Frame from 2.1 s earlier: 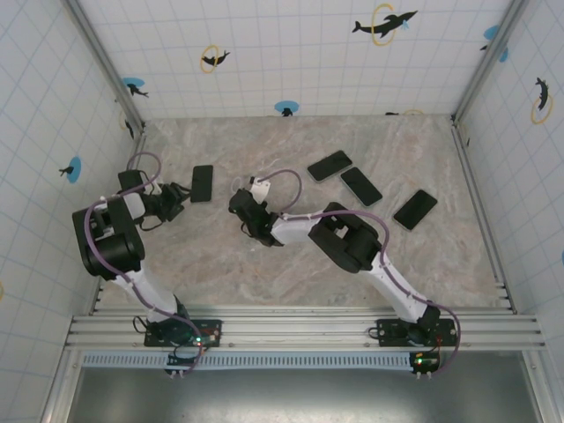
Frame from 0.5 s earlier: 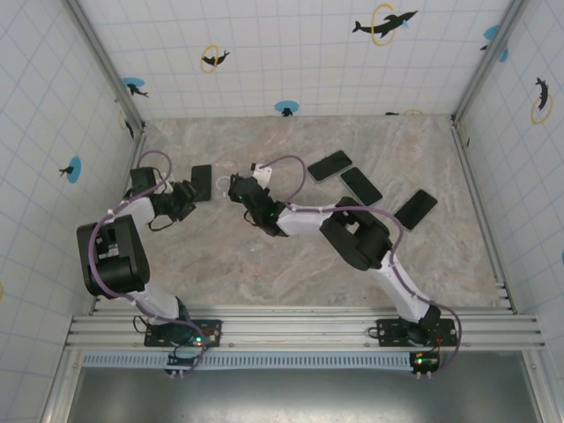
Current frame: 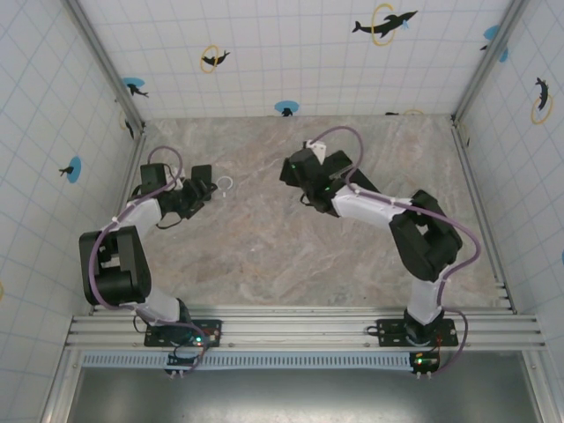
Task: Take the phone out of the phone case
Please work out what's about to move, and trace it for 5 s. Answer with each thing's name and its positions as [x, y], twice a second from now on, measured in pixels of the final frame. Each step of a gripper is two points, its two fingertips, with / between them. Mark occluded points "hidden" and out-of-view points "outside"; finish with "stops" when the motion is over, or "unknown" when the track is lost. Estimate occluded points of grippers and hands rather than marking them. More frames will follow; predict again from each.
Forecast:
robot's left gripper: [204, 203]/[216, 187] [208, 207]/[221, 188] [207, 205]/[221, 186] [208, 205]/[222, 186] [208, 205]/[222, 186] [208, 205]/[222, 186] [208, 207]/[222, 187] [210, 208]/[224, 189] [212, 207]/[227, 189] [213, 207]/[228, 189] [217, 203]/[231, 185]
robot's right gripper: [285, 163]/[309, 168] [321, 164]/[348, 178] [315, 166]/[339, 181] [313, 168]/[336, 183] [313, 160]/[336, 174] [317, 155]/[340, 167] [320, 156]/[344, 164] [323, 156]/[344, 165] [325, 155]/[343, 164] [324, 154]/[343, 162] [322, 151]/[342, 159]

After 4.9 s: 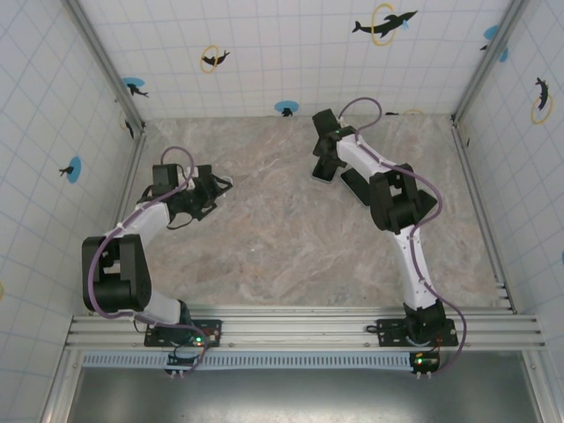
black phone in clear case: [330, 162] [329, 162] [329, 162] [328, 162] [327, 163] [327, 165] [326, 165] [318, 160] [313, 157] [310, 158] [308, 160]
robot's left gripper: [216, 204]/[231, 185] [217, 203]/[231, 185] [217, 201]/[231, 182] [217, 204]/[231, 185] [217, 204]/[231, 185] [217, 204]/[232, 185] [218, 203]/[232, 184] [241, 195]/[257, 182] [280, 178]/[296, 171] [295, 172]/[303, 169] [299, 171]/[301, 170]
robot's right gripper: [324, 150]/[341, 158] [321, 152]/[345, 161] [322, 155]/[345, 164] [317, 152]/[339, 161] [317, 158]/[340, 164] [320, 161]/[339, 167] [317, 160]/[337, 168] [306, 152]/[326, 163] [304, 143]/[321, 157] [301, 144]/[318, 159] [300, 145]/[315, 161]

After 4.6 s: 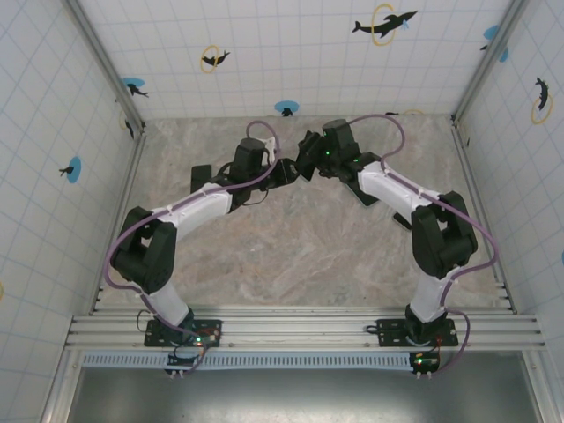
black phone in clear case: [309, 159] [308, 160] [305, 158] [300, 148] [300, 143] [301, 152] [302, 149] [301, 146] [301, 146] [301, 147] [305, 149]
robot's left gripper: [297, 171]/[304, 169] [299, 171]/[301, 170] [297, 172]/[299, 172] [286, 163]/[288, 162] [289, 158]/[290, 156] [289, 167]/[290, 165] [288, 166]/[291, 161] [285, 166]/[290, 153] [286, 162]/[286, 151] [286, 155]/[284, 147] [289, 152]/[289, 149]
robot's right gripper: [301, 144]/[317, 159] [300, 145]/[315, 161] [301, 145]/[319, 160] [316, 147]/[326, 159] [315, 138]/[316, 145] [312, 139]/[311, 143] [312, 135]/[311, 136] [319, 136]/[319, 138] [316, 141]/[316, 143] [319, 145]/[318, 147] [322, 146]/[322, 148]

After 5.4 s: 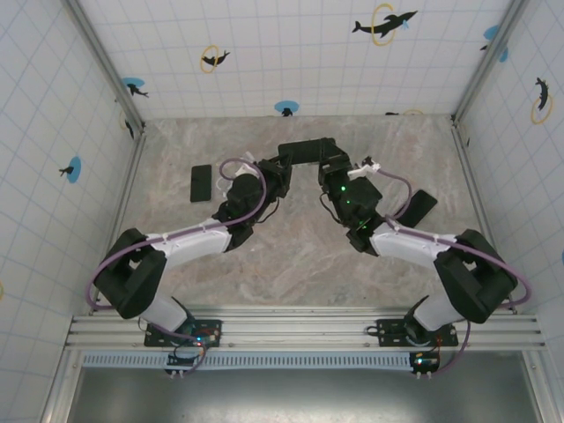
black phone in clear case: [308, 152] [285, 137] [286, 129] [288, 130] [287, 130] [287, 131] [287, 133] [286, 132] [288, 122] [290, 118] [287, 126]
robot's left gripper: [292, 154]/[291, 152] [270, 135]/[270, 133] [270, 125]/[270, 123] [271, 125]/[271, 123] [271, 125]/[271, 123] [272, 127]/[271, 125] [272, 128]/[272, 126] [271, 127]/[271, 125] [272, 129]/[272, 126] [272, 112]/[271, 110] [273, 123]/[273, 123]
robot's right gripper: [324, 139]/[323, 151] [331, 144]/[334, 153] [312, 154]/[312, 159] [310, 151]/[310, 154] [311, 150]/[310, 151] [310, 154]/[310, 154] [309, 156]/[310, 156] [309, 156]/[309, 156] [309, 157]/[310, 157] [316, 174]/[319, 175] [317, 172]/[322, 168]

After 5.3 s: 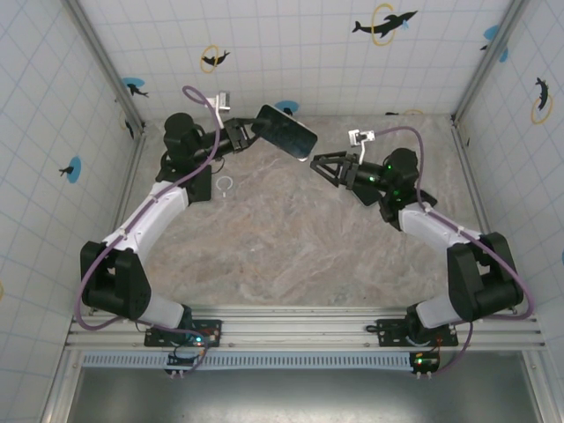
black phone in clear case: [285, 132] [285, 133] [284, 134] [282, 133] [287, 135] [285, 152] [281, 172] [278, 186] [276, 190] stops
robot's left gripper: [270, 123]/[270, 123] [270, 126]/[271, 125] [270, 125]/[270, 124] [268, 126]/[268, 124] [271, 125]/[270, 124] [275, 140]/[276, 140] [273, 164]/[274, 166] [271, 178]/[272, 180] [271, 184]/[271, 186] stops
robot's right gripper: [311, 163]/[314, 158] [302, 160]/[302, 159] [301, 161]/[301, 161] [300, 163]/[300, 162] [302, 162]/[303, 161] [319, 179]/[324, 170] [310, 208]/[312, 189] [299, 207]/[299, 196] [298, 212]/[297, 206] [297, 214]/[296, 211] [294, 205]/[294, 202]

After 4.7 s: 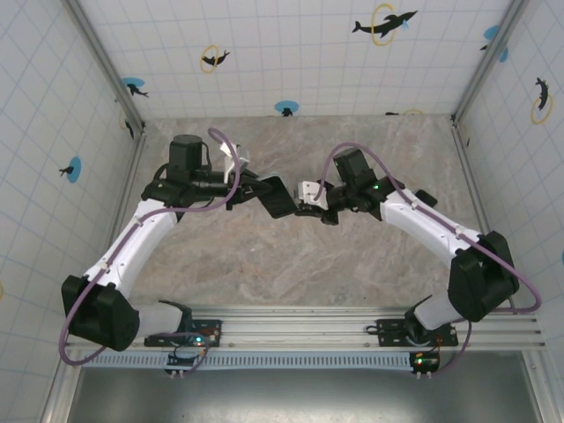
black phone in clear case: [274, 196] [272, 187] [273, 183] [277, 186] [281, 189] [281, 173] [280, 155] [281, 152] [282, 152] [280, 148] [281, 146]
robot's left gripper: [271, 186]/[272, 189] [272, 182]/[272, 184] [271, 175]/[272, 178] [272, 172]/[273, 175] [276, 182]/[277, 184] [271, 161]/[272, 162] [266, 144]/[267, 143] [267, 138]/[267, 137] [267, 141]/[268, 140] [267, 139]/[267, 138] [265, 136]/[265, 135]
robot's right gripper: [296, 214]/[295, 210] [293, 201]/[294, 198] [293, 190]/[293, 187] [295, 182]/[296, 179] [302, 161]/[303, 158] [318, 175]/[326, 167] [322, 161]/[327, 159] [320, 159]/[324, 158] [318, 158]/[320, 158] [316, 157]/[318, 156] [314, 153]/[315, 153]

